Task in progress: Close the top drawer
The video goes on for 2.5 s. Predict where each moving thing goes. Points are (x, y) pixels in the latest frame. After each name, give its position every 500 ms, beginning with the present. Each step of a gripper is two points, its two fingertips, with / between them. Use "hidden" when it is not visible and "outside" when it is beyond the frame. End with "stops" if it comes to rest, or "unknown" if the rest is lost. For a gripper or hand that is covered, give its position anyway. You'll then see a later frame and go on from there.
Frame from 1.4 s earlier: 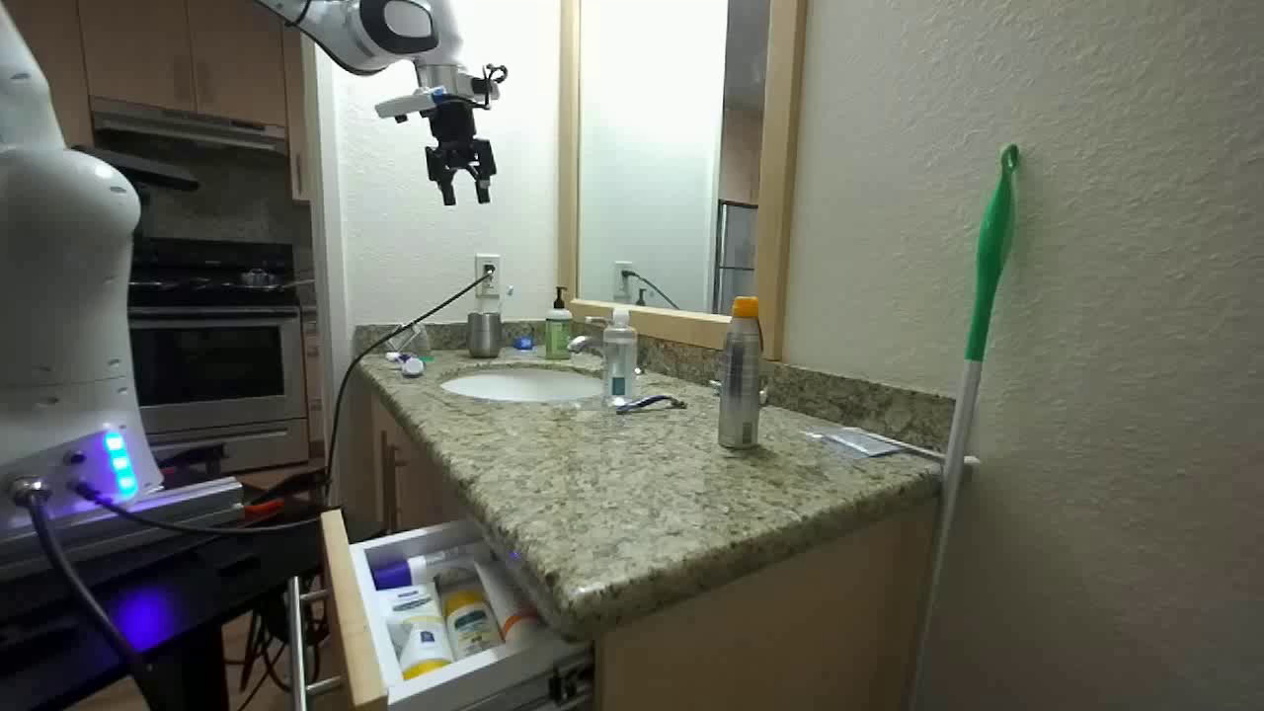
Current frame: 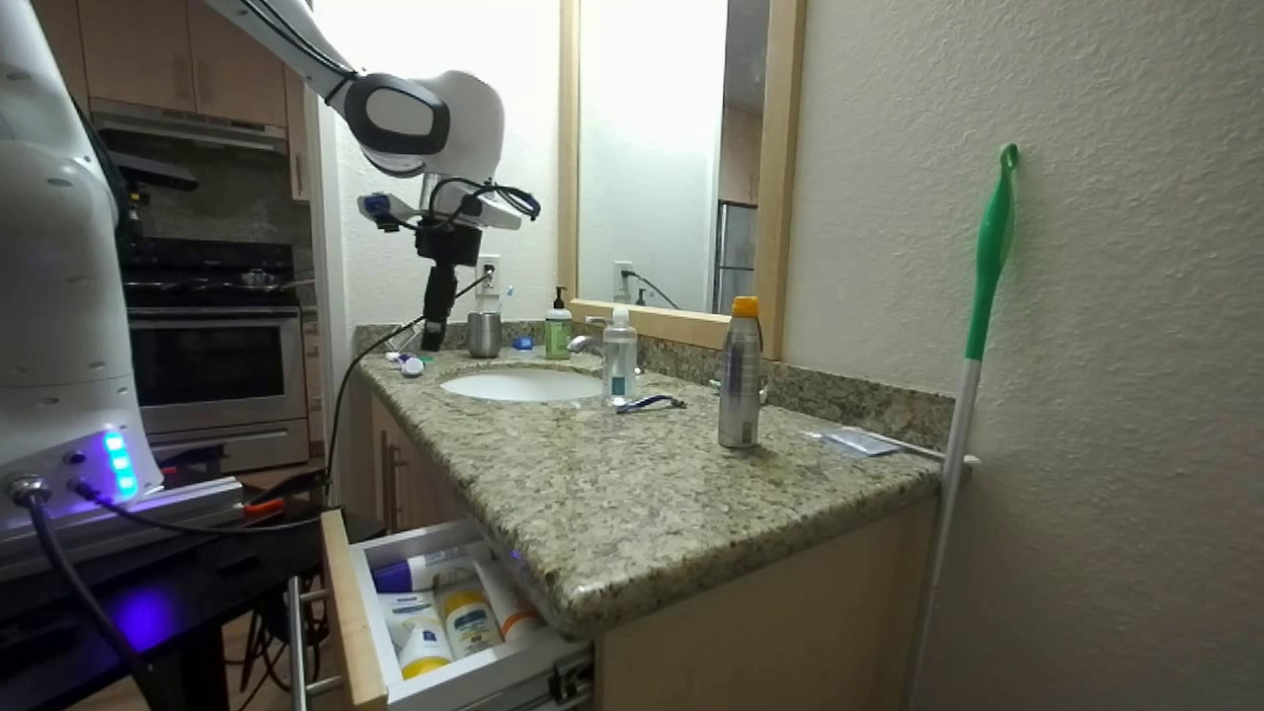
gripper: (433, 350)/(435, 342) (361, 367)/(396, 364) (269, 383)/(343, 393) (181, 418)/(278, 439) (167, 475)/(261, 502) (192, 484)/(282, 509)

